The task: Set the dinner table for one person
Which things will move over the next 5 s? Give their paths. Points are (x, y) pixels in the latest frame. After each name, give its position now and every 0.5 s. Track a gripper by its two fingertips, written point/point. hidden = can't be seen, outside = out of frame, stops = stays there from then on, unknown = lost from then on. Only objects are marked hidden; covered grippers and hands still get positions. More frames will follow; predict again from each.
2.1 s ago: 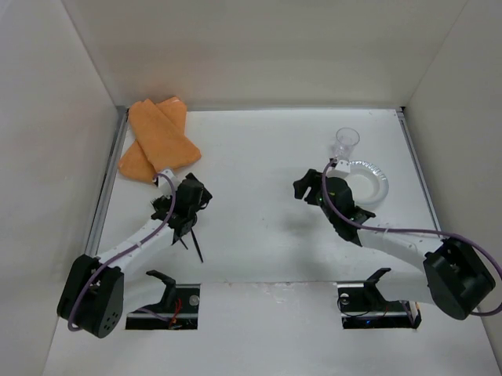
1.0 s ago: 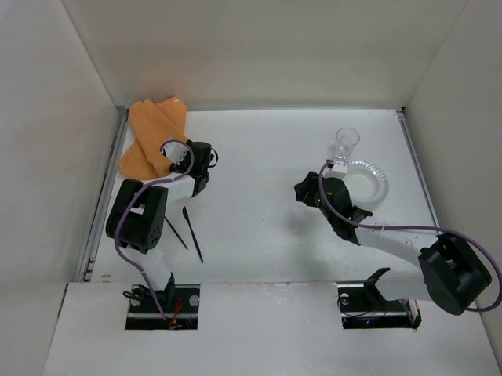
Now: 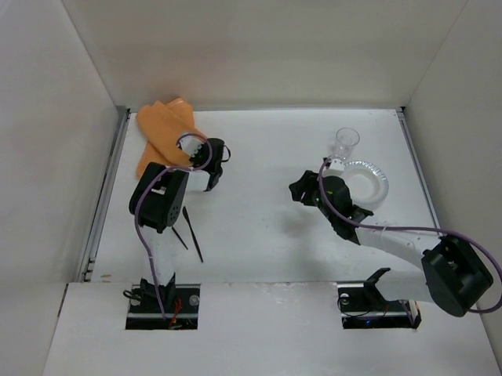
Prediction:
orange cloth placemat: (169, 140) (242, 153) (247, 154) (247, 154) (248, 154) (258, 169) (264, 178) (263, 183) (260, 182) (252, 179) (255, 177)
robot's left gripper: (211, 151)/(213, 149) (271, 183)/(286, 178) (224, 173)/(241, 164) (200, 180)/(212, 168) (207, 172)/(209, 170) (192, 185)/(194, 183) (180, 195)/(188, 190) (204, 183)/(219, 176) (219, 167)/(229, 162) (201, 165)/(211, 155) (192, 177)/(203, 167)
robot's right gripper: (291, 185)/(303, 186) (312, 174)/(329, 180) (291, 179)/(310, 186) (277, 180)/(294, 190) (280, 177)/(280, 178) (314, 192)/(315, 192) (323, 217)/(325, 218) (309, 200)/(325, 204) (314, 196)/(328, 200) (304, 185)/(321, 190) (313, 171)/(313, 171)

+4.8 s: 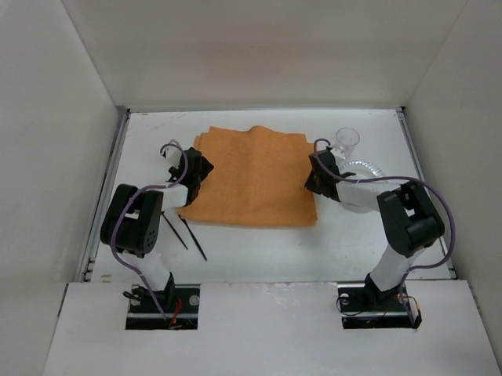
clear plastic cup: (346, 143) (346, 143) (346, 143) (346, 143) (346, 143) (321, 135) (305, 140) (304, 144) stops
robot's left gripper: (195, 173)/(206, 163) (191, 184)/(202, 175) (196, 178)/(205, 171) (213, 179)/(219, 176) (212, 178)/(222, 175) (210, 179)/(221, 175) (209, 180)/(220, 176) (208, 181)/(220, 176) (212, 182)/(224, 178) stops
robot's right gripper: (310, 184)/(310, 184) (320, 175)/(322, 176) (332, 151)/(342, 157) (362, 130)/(373, 138) (359, 143)/(361, 144) (350, 125)/(350, 125) (314, 135)/(314, 135) (311, 138)/(327, 142) (374, 188)/(385, 201) (373, 197)/(379, 209) (380, 190)/(380, 190)

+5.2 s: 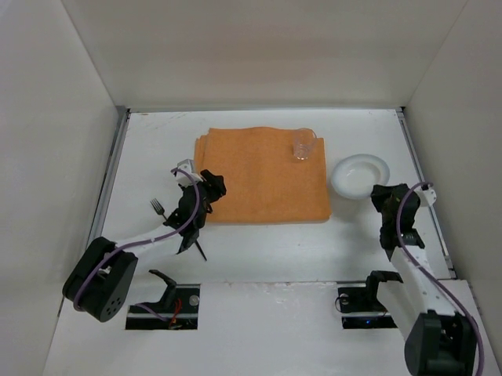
white plate: (360, 177) (274, 189) (246, 178) stops
black knife: (192, 235) (192, 235) (192, 235) (192, 235) (192, 235) (192, 235) (195, 227) (211, 204) (281, 175) stops
robot's left gripper: (209, 180)/(220, 176) (193, 180)/(204, 174) (189, 180)/(199, 173) (188, 191)/(197, 186) (185, 227)/(192, 224) (190, 241)/(197, 238) (192, 238)/(194, 237) (212, 199)/(215, 198) (291, 176)/(294, 177) (287, 175)/(290, 175) (284, 181)/(287, 181)
robot's right gripper: (375, 185)/(375, 186) (294, 183)/(294, 183) (261, 167)/(261, 168) (263, 176)/(275, 184) (289, 168)/(292, 169) (293, 179)/(298, 179) (299, 175)/(305, 177) (312, 171)/(318, 173) (322, 171)/(328, 174) stops

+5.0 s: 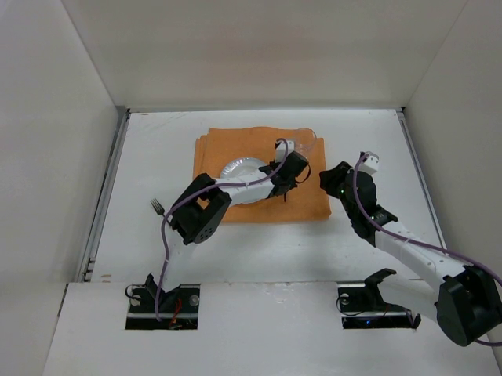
black fork: (169, 223) (169, 223) (169, 223) (170, 223) (174, 217) (186, 198) (212, 182) (211, 180) stops
robot's left gripper: (284, 181)/(287, 181) (278, 182)/(288, 182) (191, 188)/(199, 184) (169, 225)/(174, 221) (172, 223)/(174, 221) (186, 195)/(189, 194) (213, 181)/(215, 181) (210, 181)/(212, 181) (202, 176)/(217, 176) (167, 188)/(194, 175) (146, 222)/(166, 199)
robot's right gripper: (321, 172)/(327, 175) (320, 171)/(329, 175) (318, 176)/(321, 177) (313, 179)/(317, 180) (312, 179)/(317, 181) (312, 179)/(317, 181) (312, 179)/(317, 181) (312, 179)/(316, 181) (310, 179)/(317, 181) (314, 174)/(327, 180) (337, 177)/(349, 187)

